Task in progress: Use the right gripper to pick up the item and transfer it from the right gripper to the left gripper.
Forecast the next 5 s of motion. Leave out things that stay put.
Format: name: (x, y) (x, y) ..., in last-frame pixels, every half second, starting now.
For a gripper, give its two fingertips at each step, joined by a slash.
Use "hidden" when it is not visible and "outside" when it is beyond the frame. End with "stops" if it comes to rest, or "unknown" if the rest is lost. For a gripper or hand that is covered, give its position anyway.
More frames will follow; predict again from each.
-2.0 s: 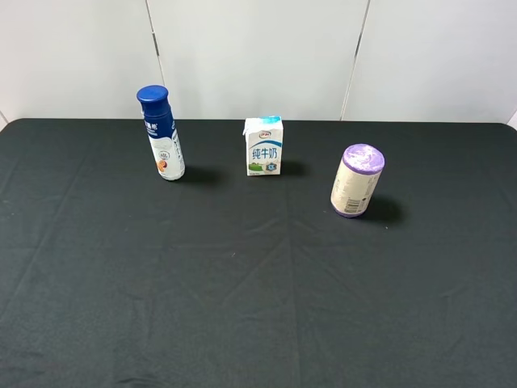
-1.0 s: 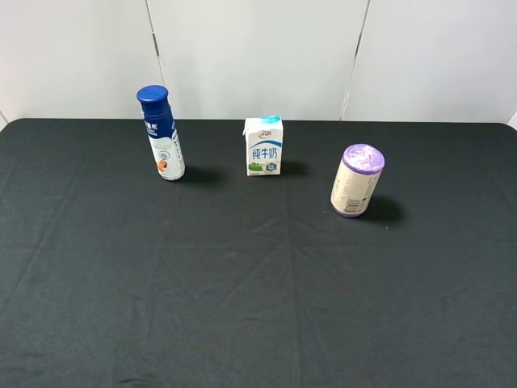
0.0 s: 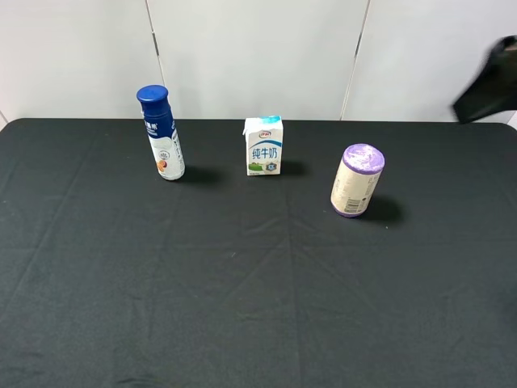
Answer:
purple roll with cream label: (357, 181) (357, 181) (357, 181) (357, 181) (357, 181) (357, 181) (356, 181) (356, 158) (352, 119) (352, 111) (341, 137)
right gripper: (457, 116)/(515, 113) (404, 107)/(468, 101) (359, 128)/(419, 116) (340, 155)/(394, 140) (335, 171)/(386, 154) (332, 183)/(380, 164) (340, 185)/(375, 165) (341, 160)/(375, 144) (338, 119)/(374, 107) (339, 106)/(372, 94) (334, 138)/(358, 115)

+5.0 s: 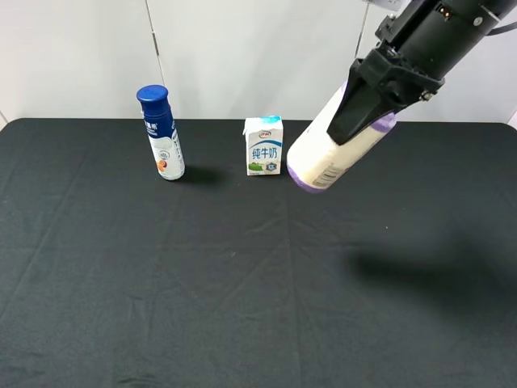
purple roll with cream label: (341, 137) (304, 152) (287, 155) (273, 141) (255, 115) (248, 106) (246, 105) (241, 103) (239, 101) (238, 100) (235, 97)
left gripper: outside outside outside outside (100, 205)/(45, 154) (146, 202)/(93, 151) (213, 191)/(161, 140) (244, 175)/(194, 122) (246, 166)/(198, 107) (244, 160)/(200, 100) (237, 146)/(203, 100)
right gripper: (334, 138)/(358, 115) (303, 159)/(323, 130) (285, 163)/(306, 132) (269, 147)/(293, 119) (249, 116)/(278, 96) (240, 104)/(272, 87) (238, 103)/(271, 86) (234, 102)/(267, 84) (232, 101)/(264, 83) stops

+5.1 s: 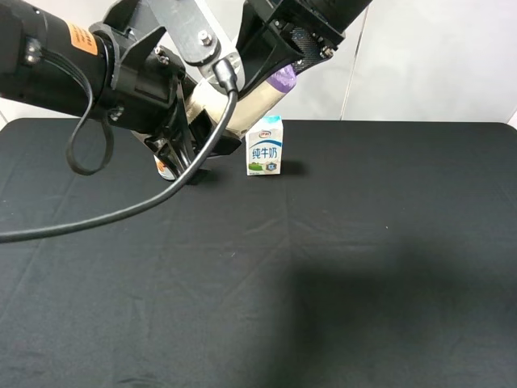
purple roll with cream label: (235, 97) (235, 96) (235, 96) (235, 96) (235, 96) (235, 96) (235, 96) (235, 96) (234, 98) (231, 104) (213, 105)
left gripper: (236, 143)/(204, 99) (235, 143)/(204, 99) (235, 143)/(204, 99) (235, 143)/(204, 99) (235, 143)/(204, 99) (235, 143)/(204, 99) (235, 143)/(204, 99) (235, 143)/(204, 99) (235, 145)/(203, 101) (232, 151)/(200, 108) (210, 153)/(176, 110)
right gripper: (229, 97)/(262, 80) (224, 91)/(272, 84) (262, 110)/(311, 102) (329, 144)/(380, 133) (397, 178)/(448, 164) outside outside outside outside outside outside

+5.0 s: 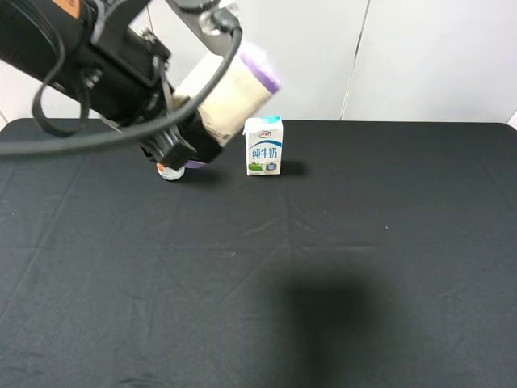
purple roll with cream label: (220, 103) (137, 122) (84, 148) (48, 192) (37, 206) (54, 216) (72, 222) (91, 228) (92, 233) stops
left gripper: (217, 152)/(183, 109) (134, 167)/(102, 125) (97, 183)/(57, 141) (65, 221)/(24, 182) (56, 228)/(13, 197) (71, 236)/(30, 208) (86, 241)/(47, 216) (104, 244)/(64, 221) (115, 240)/(58, 224) (107, 232)/(48, 216) (73, 206)/(12, 183)

